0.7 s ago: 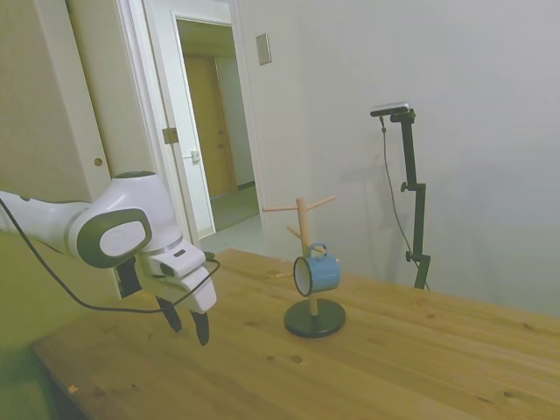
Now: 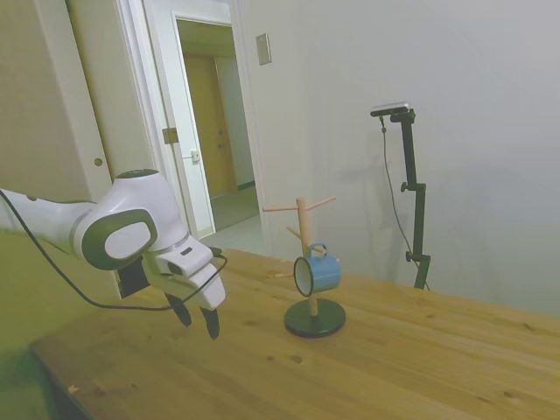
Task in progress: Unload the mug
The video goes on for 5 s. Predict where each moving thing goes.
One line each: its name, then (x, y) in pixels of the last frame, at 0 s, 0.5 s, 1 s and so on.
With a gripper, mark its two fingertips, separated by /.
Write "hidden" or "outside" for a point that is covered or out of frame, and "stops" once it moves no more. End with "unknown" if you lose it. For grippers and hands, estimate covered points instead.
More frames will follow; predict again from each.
gripper: (216, 333)/(190, 321) (260, 314)/(236, 302) (298, 300)/(273, 290) (326, 285)/(300, 279) (333, 282)/(306, 278) (344, 280)/(317, 277) (348, 282)/(322, 278) (340, 279)/(324, 277) (334, 278)/(328, 278) (330, 279)/(330, 279) (331, 272)/(331, 272)

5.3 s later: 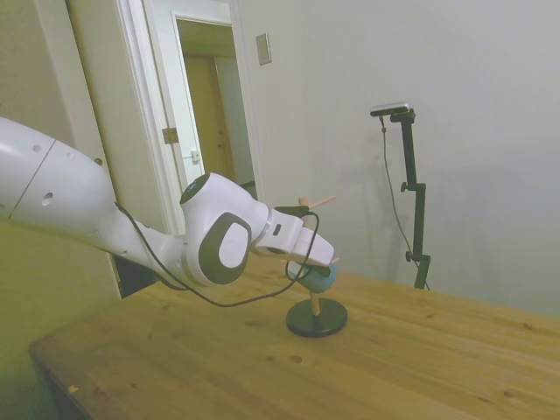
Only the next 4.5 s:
blue enamel mug: (312, 270) (314, 270) (313, 274) (308, 294) (257, 317) (240, 330) (236, 339) (233, 346) stops
gripper: (328, 273)/(328, 273) (328, 274)/(328, 274) (329, 276)/(329, 276) (333, 292)/(333, 292) (276, 320)/(276, 320) (253, 338)/(253, 338) (258, 333)/(258, 333) (248, 352)/(248, 352) (250, 350)/(250, 350) (248, 343)/(236, 339)

